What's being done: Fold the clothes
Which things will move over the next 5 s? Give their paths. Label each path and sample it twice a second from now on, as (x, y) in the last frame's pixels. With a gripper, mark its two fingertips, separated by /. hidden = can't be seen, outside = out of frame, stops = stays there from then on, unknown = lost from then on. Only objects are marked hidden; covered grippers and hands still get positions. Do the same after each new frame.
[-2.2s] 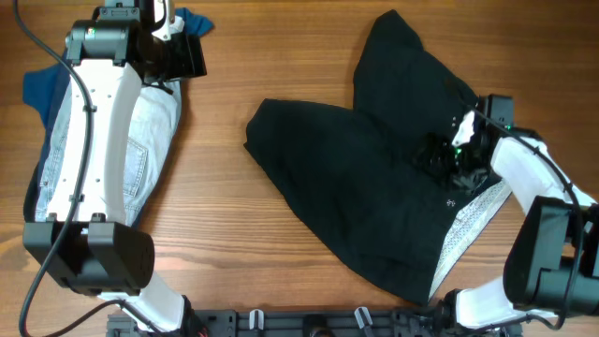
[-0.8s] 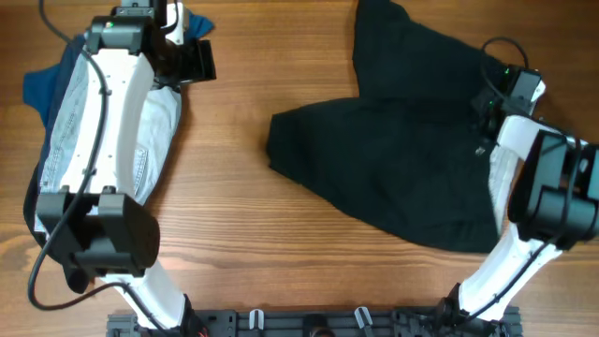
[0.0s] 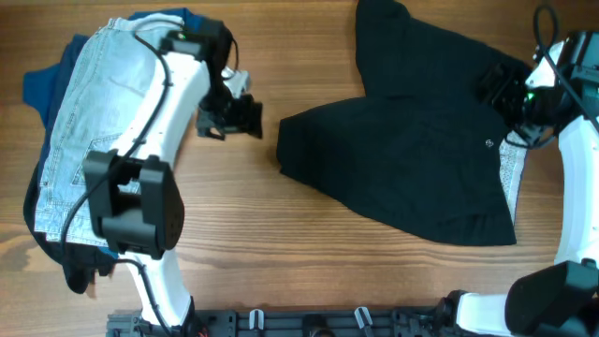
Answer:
black shorts: (420, 139) (420, 139) (420, 139) (420, 139) (420, 139) (420, 139) (378, 144) (350, 147) (352, 139) stops
robot's left gripper: (227, 137)/(261, 137) (279, 131)/(304, 138) (289, 137)/(289, 137) (235, 138)/(237, 138) (273, 122)/(295, 127) (307, 131)/(308, 131) (243, 135)/(243, 135) (229, 137)/(240, 133) (267, 35)/(304, 46) (279, 43)/(313, 54) (322, 63)/(347, 75)
robot's right gripper: (470, 89)/(505, 119) (461, 108)/(499, 134) (461, 109)/(499, 134) (461, 106)/(499, 131) (461, 106)/(499, 130) (461, 107)/(499, 131) (461, 106)/(500, 130) (462, 103)/(501, 126) (463, 100)/(502, 122) (458, 99)/(497, 121) (450, 100)/(490, 121)

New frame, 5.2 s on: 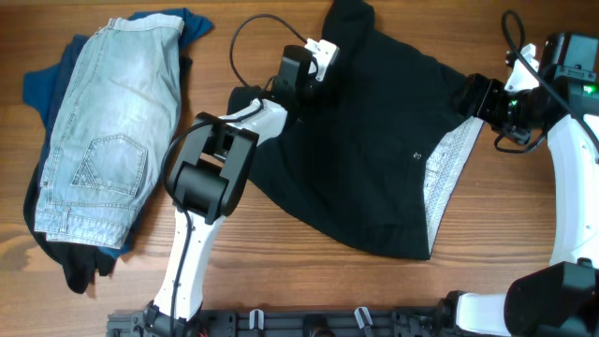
black shorts: (355, 139) (339, 147) (322, 154) (317, 156) (317, 156) (328, 151) stops
robot's left gripper: (333, 74)/(340, 77) (326, 80)/(326, 80) (278, 96)/(279, 96) (248, 70)/(281, 62) (243, 72)/(277, 67) (227, 64)/(266, 60) (263, 64)/(290, 63) (266, 49)/(266, 49) (315, 78)/(334, 89) (251, 51)/(295, 58) (237, 89)/(266, 80)
robot's right gripper: (450, 100)/(490, 121) (450, 98)/(490, 119) (411, 97)/(451, 110) (397, 89)/(431, 99) (402, 80)/(402, 80) (441, 81)/(442, 81) (440, 84)/(440, 84) (438, 89)/(438, 89) stops

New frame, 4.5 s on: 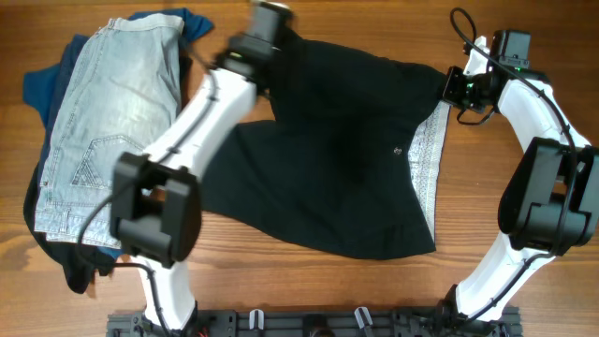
black shorts: (326, 153) (326, 153) (327, 153) (327, 153) (327, 153) (327, 153) (325, 152) (313, 150) (303, 148) (298, 146) (298, 145)
robot's left gripper: (242, 52)/(287, 57) (238, 90)/(267, 82) (258, 73)/(288, 66) (303, 73)/(303, 73) (223, 62)/(223, 62) (260, 53)/(276, 47) (286, 50)/(296, 47) (241, 50)/(241, 50) (209, 29)/(239, 26) (194, 109)/(228, 99) (196, 79)/(229, 79)

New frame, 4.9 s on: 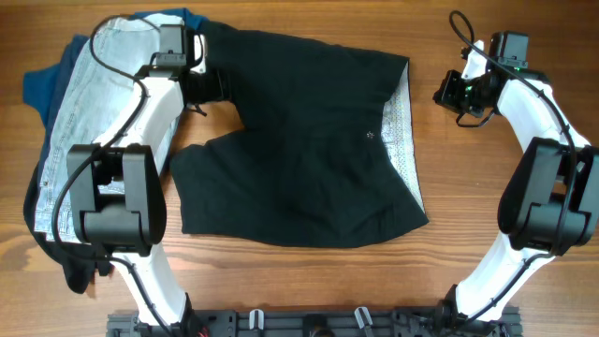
black shorts: (298, 145) (298, 145) (298, 145) (293, 142) (289, 139) stops
robot's left gripper: (196, 90)/(228, 86) (208, 92)/(234, 96) (231, 90)/(232, 90) (197, 75)/(198, 75) (155, 112)/(202, 111) (167, 157)/(215, 141) (196, 232)/(238, 204) (199, 267)/(219, 224) (204, 250)/(220, 209) (207, 214)/(207, 214) (207, 210)/(207, 210)
robot's right gripper: (435, 97)/(435, 97) (435, 97)/(435, 97) (435, 97)/(435, 97) (435, 97)/(435, 97) (433, 105)/(445, 113) (450, 134)/(478, 149) (396, 197)/(422, 212) (405, 201)/(419, 219) (398, 205)/(413, 219) (394, 213)/(402, 220) (383, 220)/(407, 235)

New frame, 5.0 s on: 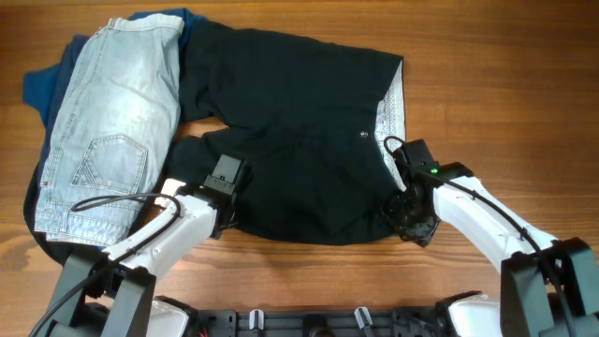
black shorts: (287, 137) (287, 136) (316, 137) (341, 156) (337, 144) (336, 141) (336, 140) (336, 140) (339, 143) (339, 153) (356, 133)
robot's left gripper: (207, 210)/(207, 210) (206, 209)/(206, 209) (217, 198)/(217, 198) (235, 198)/(235, 197) (244, 174)/(244, 173) (243, 175)/(243, 175) (241, 179)/(242, 179) (239, 177)/(239, 177) (234, 173)/(235, 173) (218, 188)/(219, 188) (255, 126)/(255, 126)
robot's right gripper: (383, 220)/(407, 235) (389, 206)/(390, 207) (434, 200)/(434, 200) (446, 224)/(447, 224) (446, 194)/(446, 195) (446, 186)/(447, 187) (447, 184)/(447, 185) (446, 187)/(446, 187) (444, 200)/(445, 201) (453, 215)/(453, 215) (466, 171)/(467, 171)

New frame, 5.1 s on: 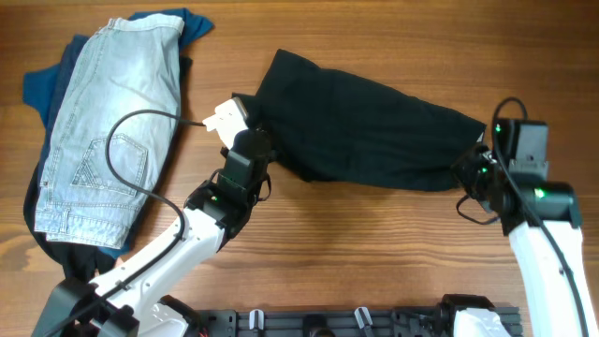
black shorts: (359, 129) (354, 118) (359, 110) stops
robot's left gripper: (260, 119)/(260, 119) (252, 98)/(253, 98) (239, 76)/(275, 56) (233, 77)/(280, 72) (229, 102)/(277, 99) (229, 103)/(277, 99) (228, 104)/(276, 101) (236, 96)/(281, 89) (269, 91)/(307, 91) (260, 50)/(298, 51) (245, 59)/(286, 58)
robot's right gripper: (463, 165)/(464, 166) (461, 149)/(461, 150) (460, 109)/(471, 122) (444, 88)/(480, 105) (362, 122)/(363, 122) (351, 120)/(351, 120) (373, 60)/(373, 60) (327, 80)/(351, 82) (413, 82)/(438, 97) (414, 89)/(439, 105) (443, 86)/(477, 108)

